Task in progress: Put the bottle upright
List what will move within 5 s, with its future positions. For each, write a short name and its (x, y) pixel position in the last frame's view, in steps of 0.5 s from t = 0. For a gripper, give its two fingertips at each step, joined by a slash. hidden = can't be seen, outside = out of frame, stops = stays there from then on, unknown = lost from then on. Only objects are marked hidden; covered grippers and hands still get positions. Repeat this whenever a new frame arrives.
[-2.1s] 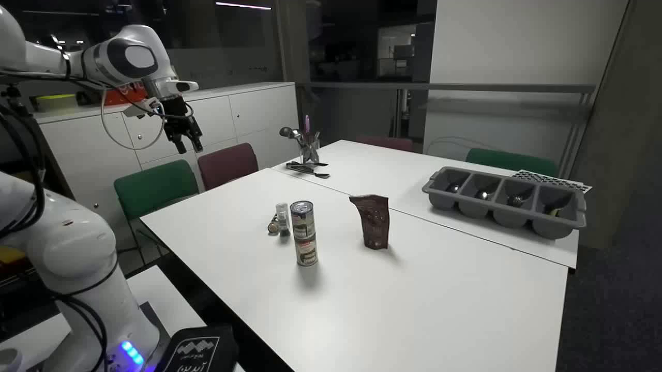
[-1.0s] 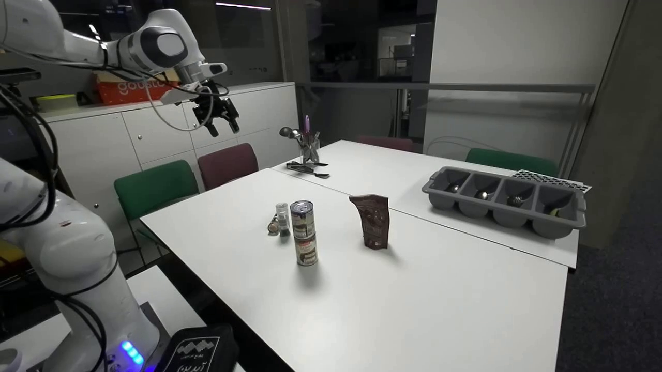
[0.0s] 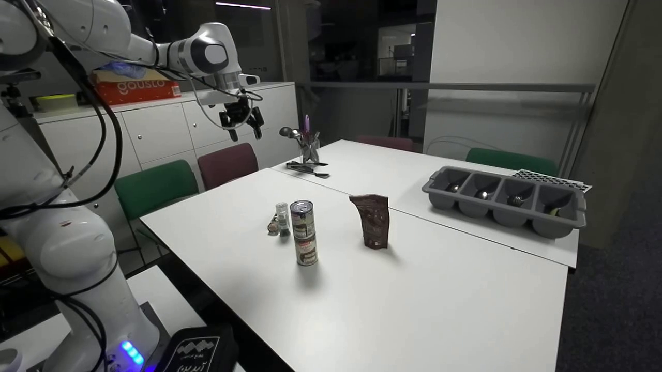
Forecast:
gripper: (259, 139)/(238, 141) (281, 159)/(259, 161) (288, 178)/(267, 179) (283, 181)/(262, 178) (285, 188)/(265, 184) (286, 193)/(267, 188) (286, 198)/(266, 193) (289, 211)/(270, 205) stops

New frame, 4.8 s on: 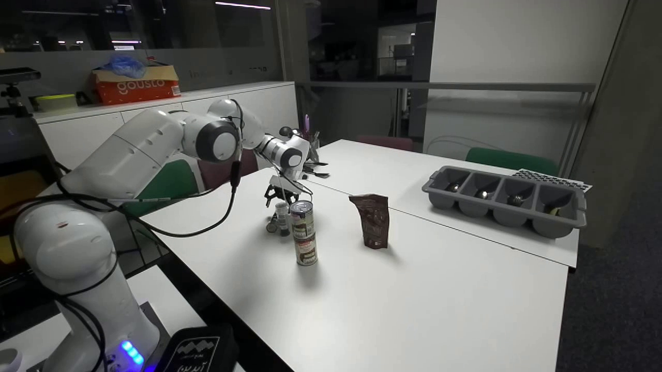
small spice bottle with white cap: (275, 222) (275, 222) (275, 221) (275, 221) (274, 221) (274, 220) (271, 216) (267, 206) (265, 204) (261, 208) (250, 206)
gripper: (287, 214)/(269, 208) (286, 215)/(272, 210) (286, 215)/(272, 210) (288, 215)/(270, 208) (288, 216)/(271, 210) (284, 216)/(275, 212) (283, 212)/(273, 209) (277, 193)/(267, 191) (274, 191)/(265, 190) (269, 194)/(260, 193) (258, 191)/(248, 191)

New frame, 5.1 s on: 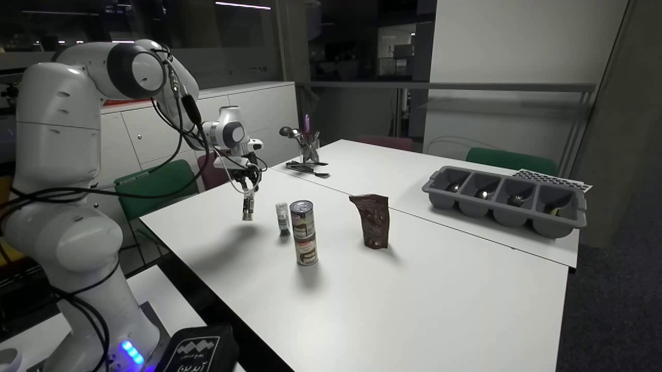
small spice bottle with white cap: (248, 206) (253, 203) (273, 205) (281, 207) (281, 207) (277, 204) (274, 201) (275, 203) (279, 208) stops
gripper: (257, 191)/(247, 190) (259, 188)/(250, 188) (278, 190)/(268, 191) (285, 190)/(275, 192) (283, 189)/(273, 191) (277, 185)/(267, 188) (274, 183)/(263, 186) (275, 186)/(265, 190) (279, 190)/(269, 193) (281, 189)/(268, 193) (283, 184)/(264, 191)

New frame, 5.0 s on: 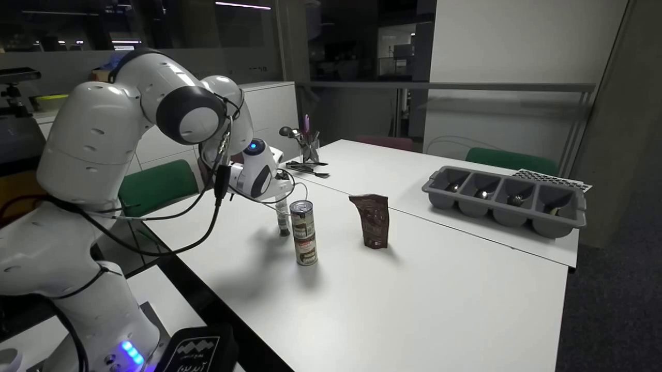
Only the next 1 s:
gripper: (283, 184)/(264, 191) (279, 176)/(259, 179) (241, 179)/(222, 178)

